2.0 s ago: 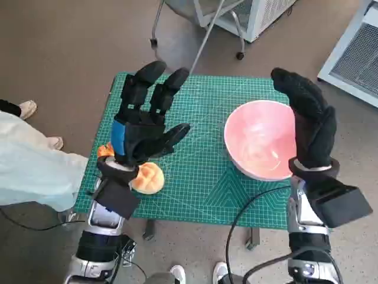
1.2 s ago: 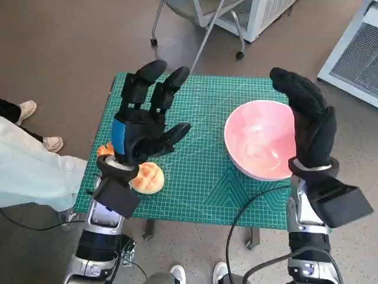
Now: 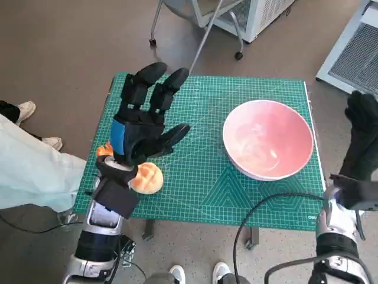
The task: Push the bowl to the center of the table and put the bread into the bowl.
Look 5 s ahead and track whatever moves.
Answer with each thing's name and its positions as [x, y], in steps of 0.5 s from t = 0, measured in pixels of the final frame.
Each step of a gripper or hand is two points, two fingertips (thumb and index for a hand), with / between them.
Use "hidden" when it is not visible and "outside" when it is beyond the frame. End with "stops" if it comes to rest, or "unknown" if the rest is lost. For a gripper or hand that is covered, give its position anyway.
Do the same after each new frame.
pink bowl: [268, 140] [268, 140] [268, 140] [251, 141] [228, 138] [216, 137] stops
left gripper: [189, 126]/[187, 70] [188, 126]/[185, 72] [181, 129]/[177, 75] [175, 132]/[169, 78] [168, 133]/[160, 80] [167, 137]/[158, 82] [152, 137]/[142, 84] [128, 134]/[118, 79] [120, 136]/[113, 80] [119, 140]/[110, 84] [119, 141]/[111, 86]
hand on the right: [377, 109]/[363, 95] [369, 125]/[345, 113] [345, 127]/[321, 119] [330, 114]/[304, 106] [308, 102]/[282, 96] [295, 94]/[269, 90] [308, 81]/[281, 75] [325, 61]/[292, 42] [307, 95]/[261, 60] [293, 101]/[251, 70] [289, 103]/[249, 73]

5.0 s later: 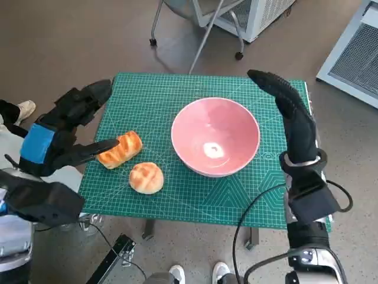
oblong bread roll: [120, 150] [120, 150] [120, 150] [120, 150] [120, 150] [120, 150] [119, 145] [120, 142] [126, 128] [141, 94] [185, 102]
left gripper: [119, 141]/[111, 86] [120, 147]/[115, 96] [119, 148]/[119, 101] [117, 148]/[124, 106] [118, 153]/[126, 118] [120, 156]/[128, 125] [122, 153]/[129, 123] [125, 151]/[132, 122] [131, 139]/[141, 110] [148, 112]/[165, 76] [188, 121]/[211, 85]

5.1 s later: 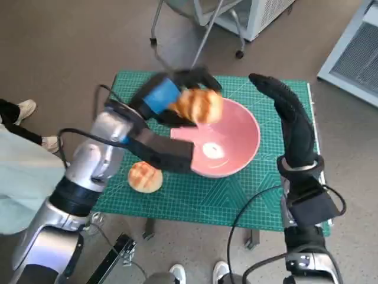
oblong bread roll: [196, 106] [204, 127] [219, 144] [218, 136] [221, 154] stops
round bread bun: [146, 178] [146, 178] [146, 178] [146, 178] [146, 178] [146, 178] [146, 178] [146, 178] [146, 176] [145, 172] [150, 140]
left gripper: [197, 125]/[221, 89] [200, 146]/[229, 117] [193, 155]/[223, 119] [189, 155]/[224, 112] [150, 160]/[185, 115] [132, 180]/[166, 138] [129, 192]/[161, 154] [133, 195]/[163, 163] [137, 191]/[163, 165] [140, 184]/[163, 164] [143, 154]/[165, 129]
hand on the right: [286, 106]/[250, 76] [292, 107]/[258, 78] [292, 108]/[258, 78] [289, 108]/[253, 79] [289, 109]/[254, 79] [288, 108]/[253, 79] [287, 108]/[251, 79] [288, 107]/[252, 78] [290, 107]/[253, 78] stops

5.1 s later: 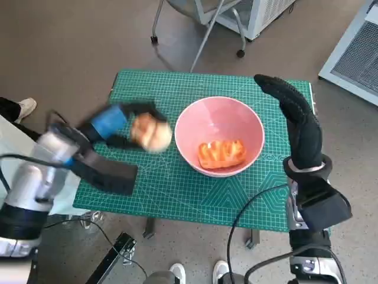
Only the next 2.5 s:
round bread bun: [151, 132] [188, 98] [227, 110] [218, 127] [220, 125] [211, 126]
left gripper: [144, 147]/[166, 120] [181, 118]/[204, 85] [219, 127]/[245, 99] [212, 138]/[239, 104] [218, 131]/[242, 79] [204, 118]/[216, 64]
hand on the right: [292, 105]/[255, 77] [291, 106]/[255, 79] [292, 106]/[257, 79] [298, 108]/[263, 79] [298, 108]/[264, 80] [300, 106]/[268, 78]

